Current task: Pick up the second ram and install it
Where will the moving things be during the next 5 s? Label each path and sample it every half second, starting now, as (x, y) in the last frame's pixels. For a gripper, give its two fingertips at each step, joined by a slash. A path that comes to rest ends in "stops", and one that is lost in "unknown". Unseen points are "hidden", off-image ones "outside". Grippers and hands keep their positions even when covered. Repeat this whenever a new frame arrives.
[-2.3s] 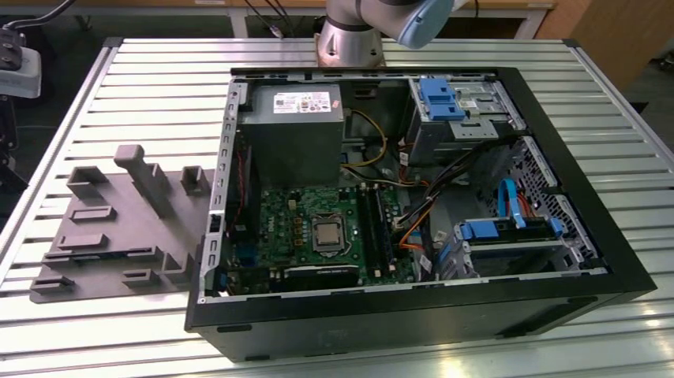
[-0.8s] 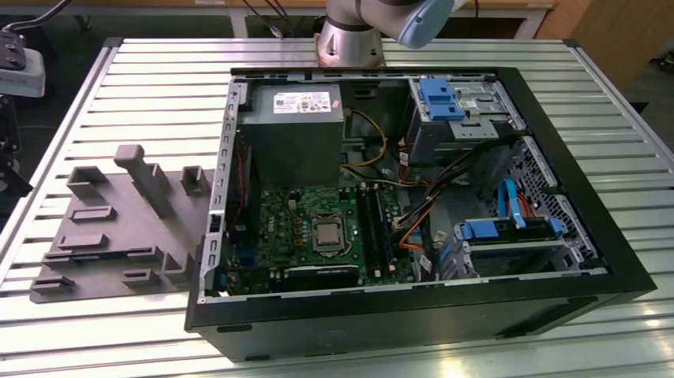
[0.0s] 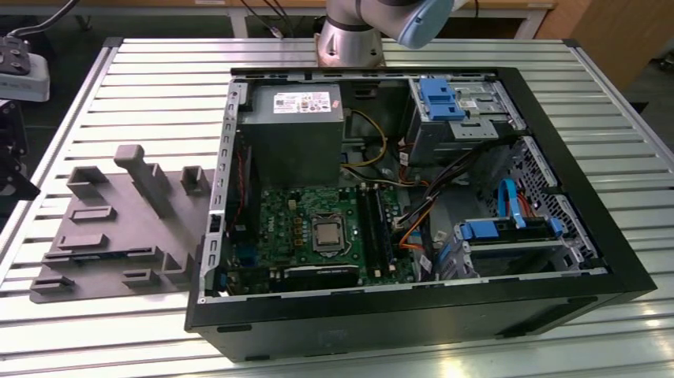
gripper: (27, 201)/(26, 202) (30, 203)/(30, 204) (33, 206)/(33, 206) (36, 208)/(36, 208) (38, 210)/(38, 211) (40, 213)/(40, 213) (45, 215)/(45, 216) (48, 218)/(48, 218) (51, 221)/(50, 221) stops

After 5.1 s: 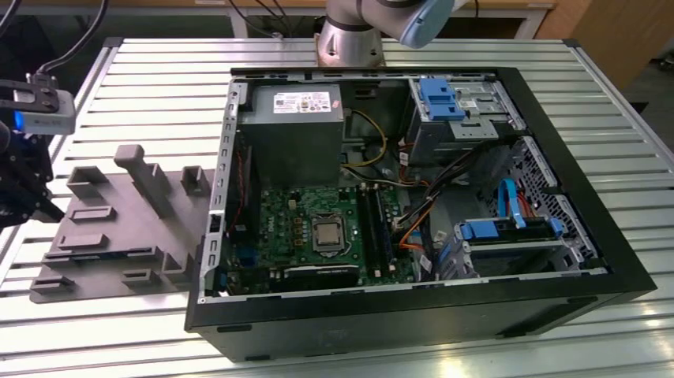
gripper: (52, 224)/(52, 225) (53, 225)/(53, 226) (54, 226)/(53, 227) (55, 228)/(54, 228) (56, 230)/(55, 230) (56, 231)/(56, 231) (57, 232)/(57, 232) (58, 233)/(58, 233) (59, 235)/(59, 235) (61, 237)/(61, 238) (62, 241)/(62, 241)

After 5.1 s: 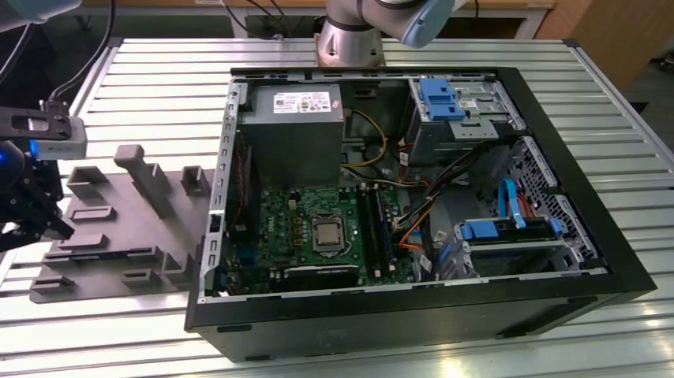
gripper: (63, 241)/(62, 241) (64, 243)/(64, 244) (66, 245)/(66, 246) (69, 248)/(68, 248) (72, 250)/(72, 251) (76, 252)/(76, 253) (80, 254)/(80, 254) (84, 255)/(84, 256) stops

